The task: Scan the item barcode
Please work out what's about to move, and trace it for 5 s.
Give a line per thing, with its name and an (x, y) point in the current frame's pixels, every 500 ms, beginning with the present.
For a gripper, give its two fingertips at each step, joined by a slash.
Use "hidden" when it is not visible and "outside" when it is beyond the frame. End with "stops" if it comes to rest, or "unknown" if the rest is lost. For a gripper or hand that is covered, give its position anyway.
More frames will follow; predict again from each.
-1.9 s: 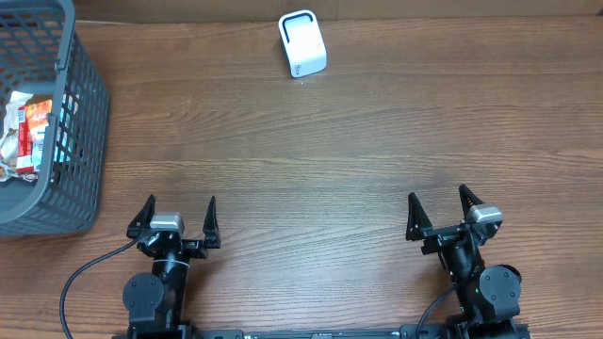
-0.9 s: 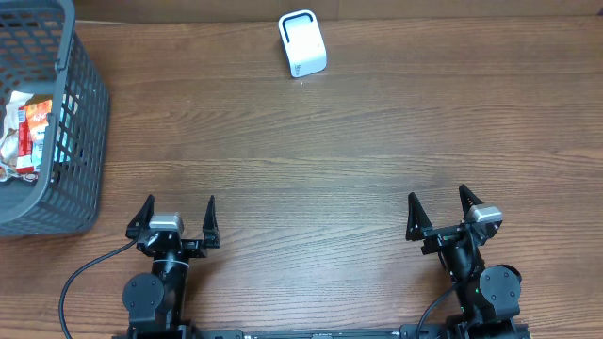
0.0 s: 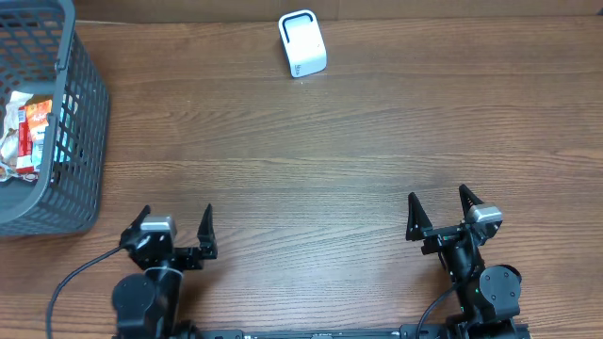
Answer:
teal wipes packet: (49, 141) (49, 141) hidden (49, 141) (49, 141) (48, 141) (47, 141) (46, 141) (31, 117) (9, 83) hidden
robot's left gripper: (155, 208)/(206, 207) (141, 206)/(199, 207) (145, 121)/(202, 121) (17, 70)/(78, 49) outside/(27, 103) (13, 140)/(62, 124) (43, 150)/(85, 135) (57, 148)/(83, 139) (40, 130)/(64, 122) outside (59, 68)/(92, 57)

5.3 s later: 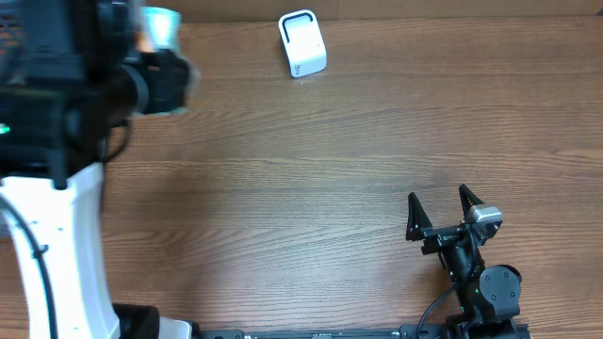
teal wipes packet: (160, 61) (317, 105) (379, 147) (388, 158) (387, 166) stops
small orange packet: (143, 51) hidden hidden hidden hidden hidden (388, 161) stops
jar with green lid: (177, 77) hidden (365, 161) (376, 170) (377, 179) hidden hidden hidden hidden hidden hidden
robot's left gripper: (156, 82)/(189, 76) (297, 122)/(327, 123) (355, 159)/(381, 159) (369, 168)/(393, 168) (371, 178)/(394, 179) (364, 184)/(404, 186) (364, 166)/(413, 168) (364, 156)/(397, 158) (366, 157)/(390, 158) (366, 161)/(386, 162) (342, 149)/(385, 149)

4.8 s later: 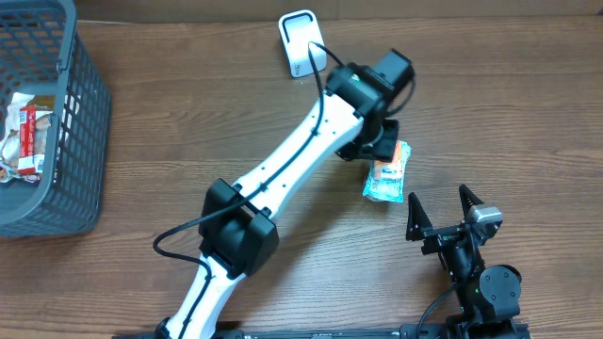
small orange packet: (388, 160) (387, 160) (386, 160) (384, 160) (374, 149) (363, 137) (351, 125) hidden hidden hidden hidden
robot's left gripper: (361, 156)/(385, 157) (353, 151)/(386, 153) (363, 163)/(390, 165) (379, 164)/(380, 164) (377, 159)/(377, 159) (355, 132)/(355, 132) (342, 131)/(342, 131) (279, 146)/(279, 146) (281, 169)/(281, 169) (274, 172)/(274, 172) (272, 175)/(272, 175)

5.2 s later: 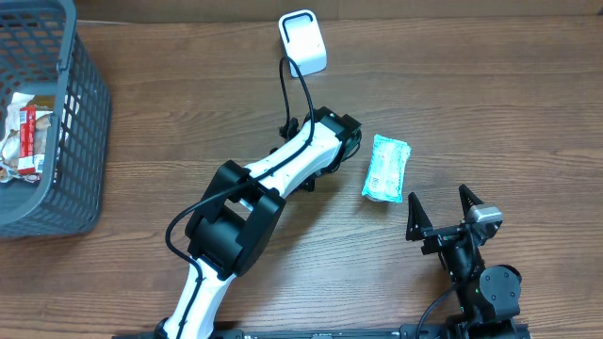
robot's left gripper: (268, 183)/(268, 183) (264, 185)/(269, 186) (256, 176)/(280, 182) (261, 175)/(286, 176) (266, 168)/(292, 169) (264, 169)/(292, 167) (265, 179)/(292, 178) (263, 172)/(292, 169) (261, 183)/(290, 180) stops

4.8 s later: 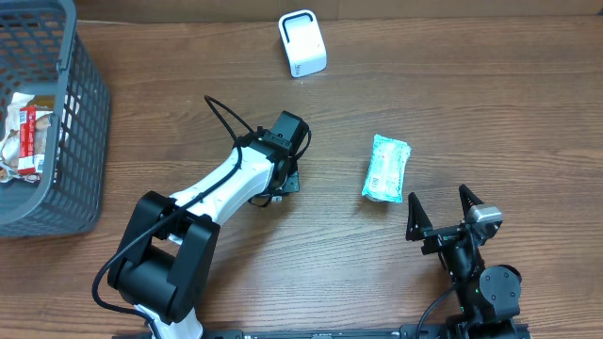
teal wipes packet: (386, 169) (386, 169) (386, 169) (386, 169) (386, 169) (386, 169) (386, 169) (386, 169) (385, 168) (377, 164) (351, 162)
robot's left gripper: (272, 187)/(279, 186) (266, 186)/(287, 183) (264, 191)/(286, 188) (265, 188)/(289, 186) (257, 181)/(290, 179) (284, 115)/(319, 115) (343, 152)/(370, 154) (359, 167)/(384, 170) (375, 172)/(379, 173) (371, 168)/(371, 168) (346, 154)/(346, 154)

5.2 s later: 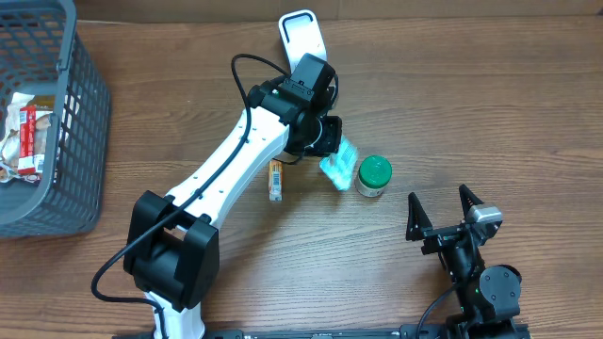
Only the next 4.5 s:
teal wipes packet: (338, 162) (318, 182) (318, 182) (318, 182) (317, 182) (317, 182) (317, 182) (317, 182) (320, 181) (326, 180)
robot's left gripper: (330, 148)/(330, 148) (319, 167)/(319, 167) (312, 172)/(312, 172) (326, 185)/(326, 185) (318, 163)/(318, 163) (301, 163)/(301, 163) (310, 171)/(310, 171) (297, 167)/(297, 167) (307, 180)/(308, 180) (296, 150)/(311, 151)

